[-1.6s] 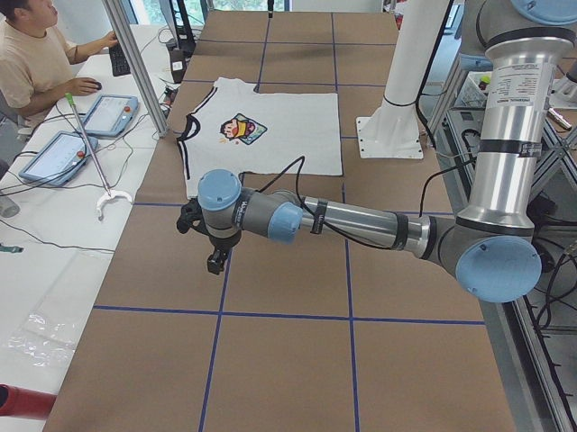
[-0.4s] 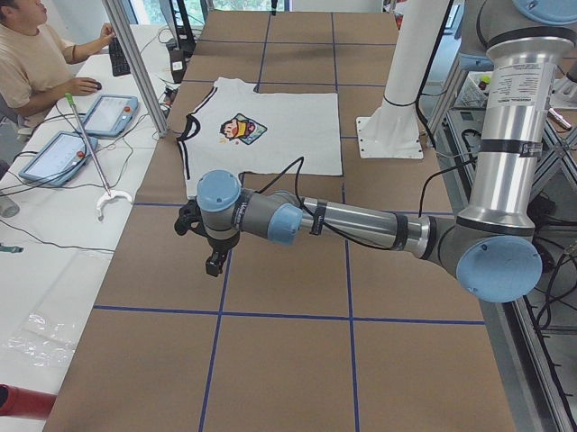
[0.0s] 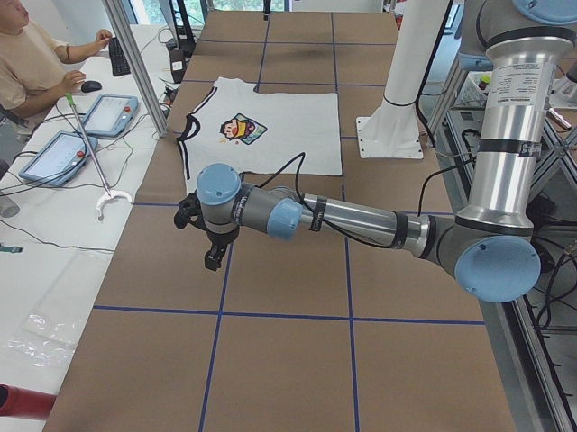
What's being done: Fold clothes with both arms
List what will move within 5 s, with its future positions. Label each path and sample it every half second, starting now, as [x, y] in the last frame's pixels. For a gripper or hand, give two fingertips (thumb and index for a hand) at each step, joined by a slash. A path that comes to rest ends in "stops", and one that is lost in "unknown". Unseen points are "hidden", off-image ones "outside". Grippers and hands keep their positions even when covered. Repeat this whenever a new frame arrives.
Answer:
hand on the right: [108, 41]/[112, 35] [80, 40]/[80, 34] [52, 39]/[49, 33] [27, 38]/[21, 32] outside outside outside outside outside outside outside
robot's left gripper: [217, 265]/[232, 237] [216, 263]/[231, 236] [216, 263]/[231, 236] [215, 263]/[230, 236] [214, 262]/[230, 235] [215, 263]/[231, 236] [215, 262]/[232, 235] [216, 262]/[232, 235] [215, 262]/[232, 235] [214, 261]/[231, 234] [204, 236]/[218, 210]
robot's right gripper: [266, 24]/[265, 17] [239, 49]/[240, 42] [220, 68]/[226, 61] [216, 76]/[224, 72] [219, 82]/[224, 78] [219, 82]/[221, 81] [214, 82]/[214, 82] [219, 94]/[219, 94] [211, 101]/[211, 101] [210, 102]/[211, 101] [210, 98]/[215, 93]

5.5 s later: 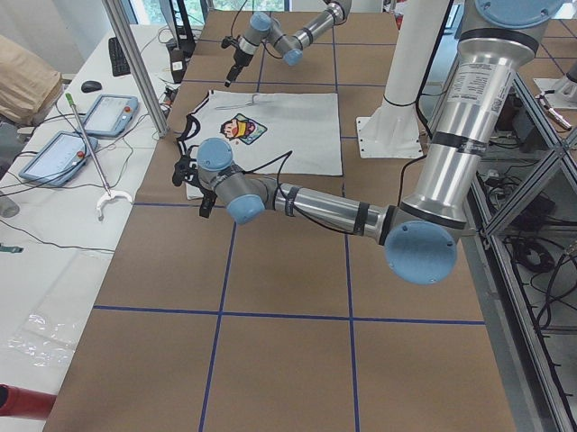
hand on the left: outside outside outside outside [41, 47]/[48, 42] [50, 76]/[57, 76] outside outside outside outside outside
hand on the right: outside outside outside outside [50, 33]/[55, 26] [57, 67]/[60, 69] outside outside outside outside outside
robot's left gripper: [208, 212]/[217, 188] [194, 200]/[201, 180] [190, 198]/[195, 182] [191, 199]/[194, 189] [192, 198]/[194, 189] [193, 180]/[193, 180] [207, 149]/[207, 148] [205, 148]/[205, 148] [203, 148]/[204, 143] [239, 131]/[241, 114] [269, 124]/[270, 106]
robot's right gripper: [226, 89]/[232, 83] [242, 79]/[246, 75] [249, 79]/[253, 75] [250, 80]/[254, 76] [250, 82]/[254, 77] [251, 82]/[254, 78] [251, 83]/[254, 78] [251, 82]/[254, 77] [250, 83]/[254, 78] [274, 92]/[279, 84] [311, 99]/[319, 92]

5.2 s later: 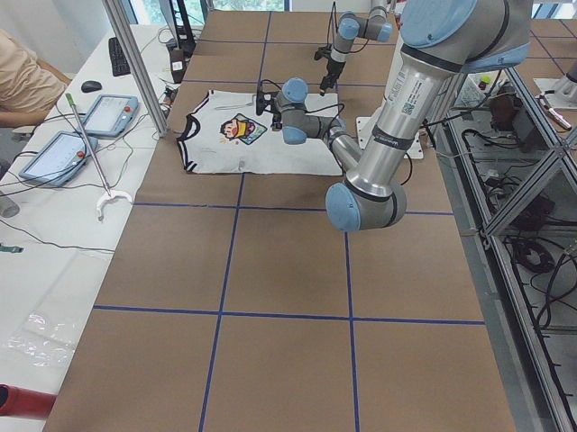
robot's left gripper: [272, 126]/[272, 108] [272, 127]/[273, 110] [273, 127]/[273, 109] [273, 128]/[273, 110] [273, 128]/[274, 110] [294, 137]/[292, 120] [331, 163]/[326, 149] [342, 175]/[336, 161] [343, 176]/[337, 165] [341, 170]/[341, 169] [349, 169]/[349, 168]
robot's right gripper: [321, 98]/[330, 91] [331, 100]/[340, 93] [333, 101]/[341, 95] [333, 99]/[338, 96] [335, 97]/[335, 96] [334, 93]/[334, 93] [332, 92]/[333, 91] [332, 92]/[333, 91] [332, 92]/[333, 92] [332, 92]/[333, 92] [337, 93]/[338, 93]

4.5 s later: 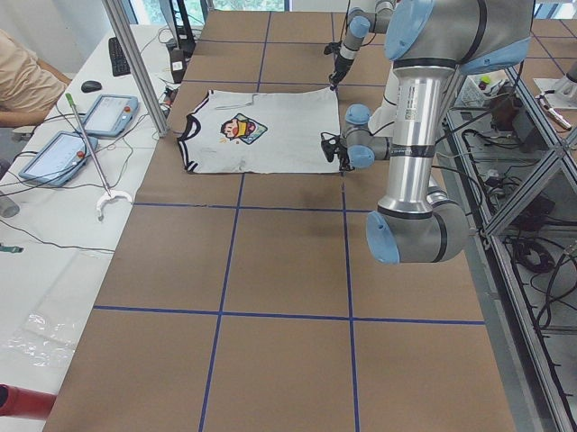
white printed T-shirt: [266, 131] [268, 133] [271, 134] [264, 135] [253, 136] [242, 137] [239, 138] stops
robot's left gripper: [341, 170]/[341, 169] [348, 169]/[348, 168] [353, 154]/[353, 154] [324, 142]/[324, 142] [262, 142]/[262, 142] [222, 155]/[222, 155] [208, 160]/[208, 160] [205, 166]/[205, 165] [203, 171]/[203, 166] stops
robot's right gripper: [332, 92]/[333, 92] [337, 93]/[337, 92] [342, 92]/[342, 92] [326, 86]/[327, 86] [281, 84]/[282, 84] [242, 82]/[243, 81] [226, 88]/[227, 88] [225, 90]/[225, 89] [220, 91]/[225, 87] [238, 91]/[246, 88] [265, 96]/[275, 93]

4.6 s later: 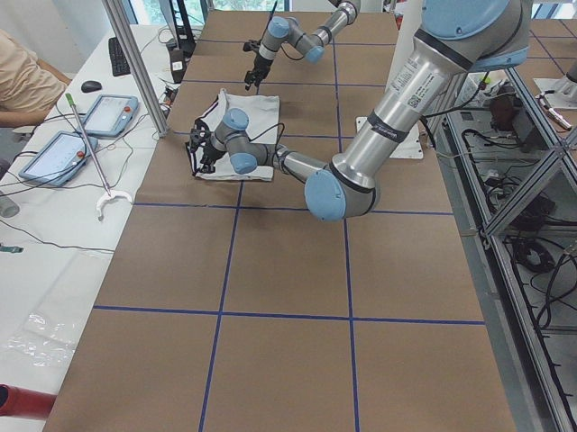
white printed T-shirt: [237, 138] [237, 138] [237, 138] [239, 137] [260, 129] [281, 122] [302, 117] [309, 116] stops
robot's left gripper: [202, 172]/[202, 163] [202, 172]/[202, 164] [202, 172]/[202, 163] [201, 170]/[201, 162] [202, 163]/[202, 155] [214, 152]/[214, 143] [241, 146]/[241, 130] [288, 151]/[286, 130] [307, 162]/[303, 144] [308, 163]/[305, 148] [308, 162]/[305, 151]
robot's right gripper: [247, 92]/[255, 89] [268, 97]/[277, 94] [273, 100]/[281, 97] [277, 100]/[278, 100] [285, 93]/[285, 93] [327, 84]/[327, 83] [355, 75]/[356, 73] [319, 72]/[330, 67] [288, 74]/[300, 71] [285, 75]/[297, 73] [284, 77]/[296, 74]

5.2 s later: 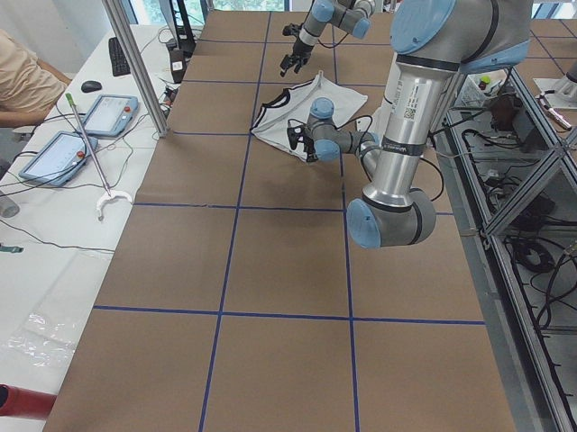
white printed T-shirt: [309, 116] [309, 116] [309, 116] [308, 117] [292, 123] [277, 130] [271, 132] [268, 133] stops
robot's left gripper: [308, 162]/[305, 152] [307, 162]/[305, 154] [307, 164]/[305, 157] [301, 161]/[301, 161] [264, 163]/[264, 162] [212, 145]/[212, 145] [198, 144]/[197, 143] [198, 146]/[198, 135] [202, 149]/[202, 137] stops
robot's right gripper: [283, 78]/[295, 75] [282, 79]/[295, 75] [281, 81]/[293, 78] [275, 84]/[287, 80] [273, 82]/[285, 79] [273, 82]/[285, 79] [275, 84]/[286, 81] [288, 97]/[297, 90] [308, 110]/[312, 98] [314, 118]/[312, 104] [316, 123]/[311, 109]

